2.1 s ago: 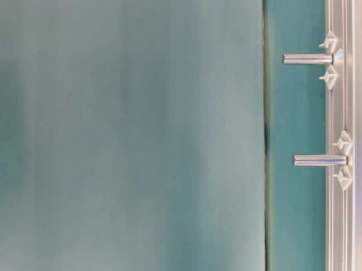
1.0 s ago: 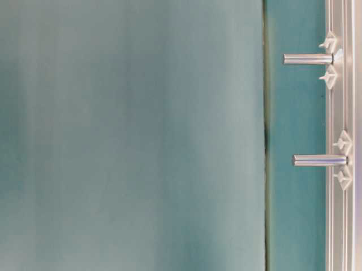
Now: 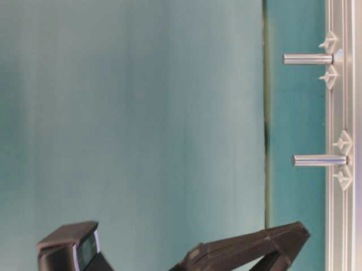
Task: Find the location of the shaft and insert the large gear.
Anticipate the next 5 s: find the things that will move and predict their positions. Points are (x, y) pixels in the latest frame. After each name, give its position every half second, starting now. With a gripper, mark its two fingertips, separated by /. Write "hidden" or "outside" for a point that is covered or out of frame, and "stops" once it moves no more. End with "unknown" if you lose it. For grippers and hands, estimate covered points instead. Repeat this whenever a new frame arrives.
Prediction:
robot's left gripper: (299, 233)/(301, 234) (339, 217)/(342, 218) outside outside outside outside outside outside outside outside outside

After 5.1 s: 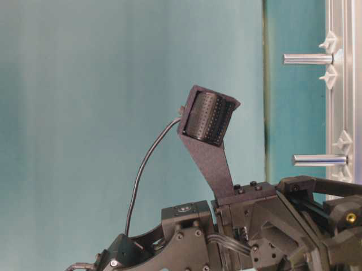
large blue gear: hidden hidden hidden hidden (359, 165) (319, 129) (279, 93) (239, 57) (256, 55) (272, 53) (283, 52)
robot's left gripper: outside outside outside outside (326, 148)/outside (253, 106)/(279, 117) (208, 81)/(224, 83) (210, 50)/(227, 47) (217, 43)/(236, 38) (239, 45)/(260, 40) (252, 46)/(275, 41)

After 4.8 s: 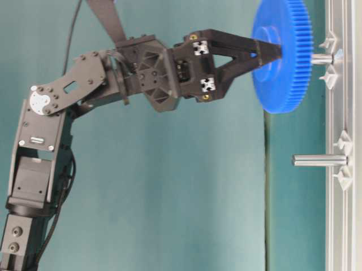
large blue gear: (282, 51) (281, 53) (277, 56) (282, 53) (286, 55) (284, 58) (282, 57) (282, 57) (293, 57) (318, 57) (322, 57)
robot's left gripper: (253, 46)/(275, 41) (250, 52)/(270, 46) (250, 55)/(270, 49) (261, 50)/(284, 42) (264, 61)/(288, 56) (256, 65)/(277, 58) (254, 59)/(274, 51) (254, 59)/(274, 51) (252, 59)/(278, 48) (243, 50)/(266, 39) (240, 51)/(262, 39)

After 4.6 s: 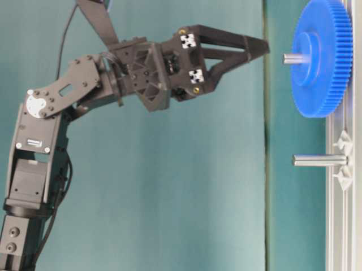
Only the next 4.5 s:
robot's left gripper: (240, 49)/(263, 37) (240, 51)/(263, 40) (243, 43)/(268, 33) (210, 42)/(228, 30) (193, 49)/(208, 38) (191, 53)/(206, 42) (192, 54)/(206, 41) (193, 56)/(207, 43) stops

